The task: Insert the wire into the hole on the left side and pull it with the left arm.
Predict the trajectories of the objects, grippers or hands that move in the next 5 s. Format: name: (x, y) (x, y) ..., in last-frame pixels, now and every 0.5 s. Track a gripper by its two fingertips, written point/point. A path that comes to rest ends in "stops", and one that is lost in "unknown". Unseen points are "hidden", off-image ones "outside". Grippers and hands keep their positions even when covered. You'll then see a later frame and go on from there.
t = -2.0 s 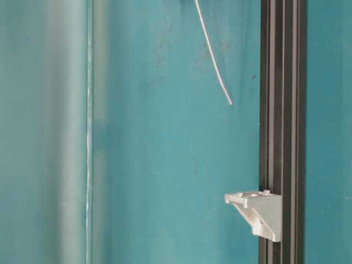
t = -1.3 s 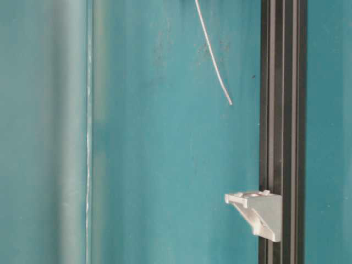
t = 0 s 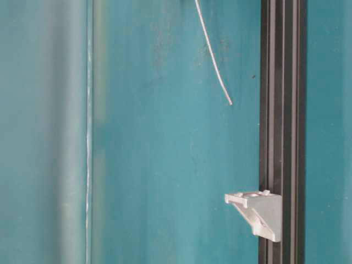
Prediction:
thin silver wire: (211, 53) (211, 53) (211, 53) (211, 53) (210, 55) (208, 57) (194, 58) (161, 54) (127, 51) (136, 60) (171, 77)
right gripper: outside (131, 9)/(149, 0) (155, 19)/(178, 4) (173, 29)/(197, 17) (181, 33)/(200, 24) (188, 37)/(203, 31) (181, 36)/(191, 32) (150, 27)/(158, 24) (119, 17)/(124, 16) (130, 22)/(135, 21) (170, 35)/(175, 34)

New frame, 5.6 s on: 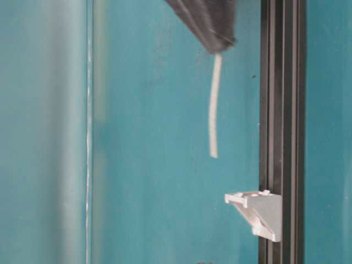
thin silver wire: (213, 98) (239, 101) (250, 103) (254, 108) (251, 113) (252, 120) (255, 124) (258, 128) (259, 138) (257, 160) (255, 180)
right gripper: (216, 51)/(222, 50) (241, 62)/(247, 61) (252, 65)/(258, 63) (257, 69)/(264, 68) (253, 75)/(260, 74) (256, 81)/(263, 80) (258, 85)/(265, 84) (260, 89)/(267, 87) (261, 98)/(268, 97) (260, 121)/(266, 120) (257, 145)/(264, 144)
left gripper: (201, 263)/(210, 263) (214, 246)/(222, 249) (216, 241)/(224, 244) (216, 241)/(224, 244) (216, 241)/(224, 244) (216, 241)/(224, 244) stops

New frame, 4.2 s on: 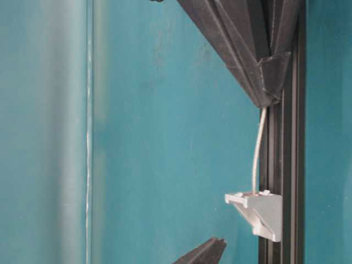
thin silver wire: (257, 146) (256, 169) (254, 187) (253, 203) (251, 207) (249, 210) (249, 210) (250, 209) (251, 209) (252, 209) (256, 196)
right gripper: (261, 106)/(267, 104) (259, 131)/(266, 130) (256, 154)/(263, 153) (254, 174)/(261, 173) (253, 182)/(260, 182) (247, 189)/(254, 189) (247, 189)/(254, 189) (249, 189)/(257, 188) (251, 189)/(259, 188) (253, 189)/(260, 188) (250, 176)/(286, 184)
left gripper: (215, 239)/(223, 241) (215, 239)/(223, 241) (215, 239)/(223, 241) (215, 239)/(223, 241) (215, 239)/(223, 241) (213, 239)/(221, 242) (207, 240)/(216, 243) (222, 244)/(233, 247) (238, 248)/(249, 252) (251, 251)/(263, 255) (253, 251)/(266, 256)

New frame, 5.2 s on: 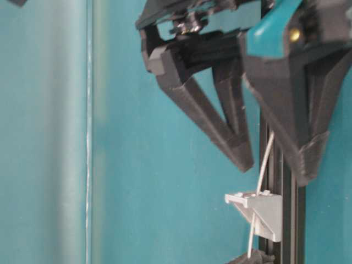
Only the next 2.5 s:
thin silver wire: (260, 186) (278, 142) (279, 144) (279, 144) (282, 149) (282, 149)
right gripper: (247, 167)/(306, 181) (236, 153)/(291, 166) (236, 153)/(291, 165) (236, 153)/(291, 165) (235, 154)/(290, 165) (201, 138)/(252, 145)

